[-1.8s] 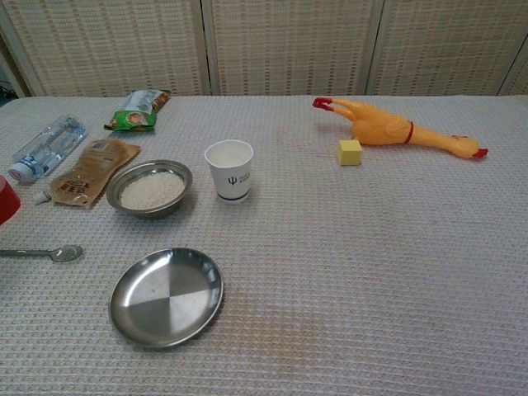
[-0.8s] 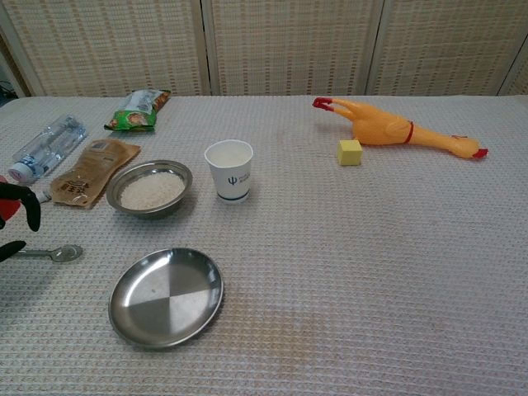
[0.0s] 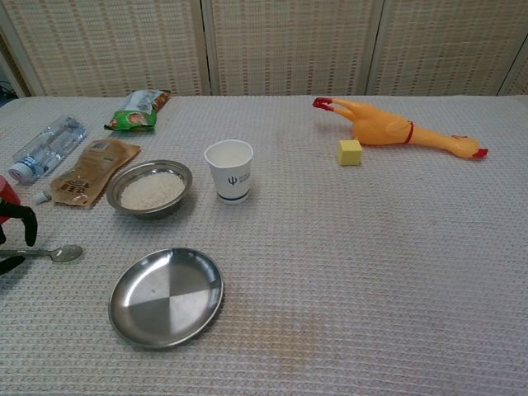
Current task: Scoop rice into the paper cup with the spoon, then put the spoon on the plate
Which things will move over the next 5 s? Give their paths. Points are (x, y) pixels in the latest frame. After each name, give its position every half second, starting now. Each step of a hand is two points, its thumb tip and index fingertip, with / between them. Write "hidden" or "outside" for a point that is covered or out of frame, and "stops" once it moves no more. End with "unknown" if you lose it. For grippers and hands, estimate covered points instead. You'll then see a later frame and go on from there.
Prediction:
metal spoon: (41, 253) (41, 253) (40, 255) (37, 257) (34, 254) (42, 226) (84, 188) (106, 162) (111, 160) (112, 172) (117, 180)
five-fingered robot hand: (24, 258)/(31, 244) (19, 260)/(26, 245) (15, 262)/(20, 250) (12, 261)/(15, 250) (9, 255)/(11, 246) (16, 225)/(18, 215) (58, 182)/(62, 172) (80, 152)/(83, 144) (83, 148)/(87, 140) (87, 161)/(91, 153) (96, 173)/(99, 165)

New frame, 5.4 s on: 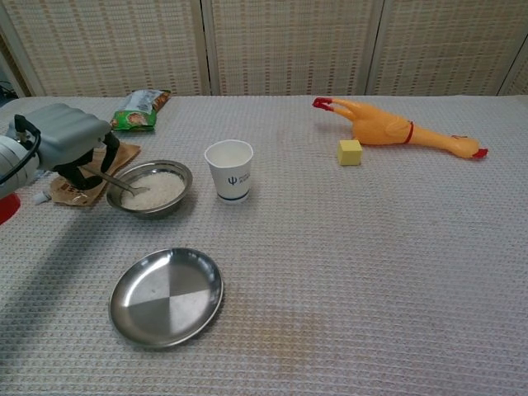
metal spoon: (118, 182) (116, 179) (118, 170) (125, 164) (144, 153) (178, 142) (201, 143) (195, 142) (197, 140) (200, 138) (207, 131)
five-fingered robot hand: (100, 179)/(103, 171) (98, 175)/(100, 168) (96, 166)/(97, 159) (98, 162)/(99, 155) (114, 152)/(115, 145) (147, 140)/(147, 134) (172, 139)/(172, 133) (169, 136)/(170, 129) (173, 129)/(175, 122) (176, 124)/(179, 117) (181, 115)/(185, 107)

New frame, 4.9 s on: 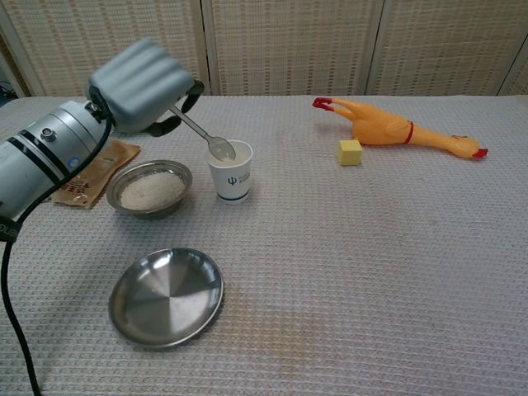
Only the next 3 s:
metal spoon: (205, 135) (214, 120) (221, 114) (194, 188) (165, 282) (166, 300) (170, 296)
five-fingered robot hand: (179, 120)/(183, 111) (188, 103)/(192, 95) (193, 103)/(195, 94) (164, 178)/(167, 169) (133, 271)/(138, 261) (128, 278)/(144, 257) (117, 253)/(157, 205)

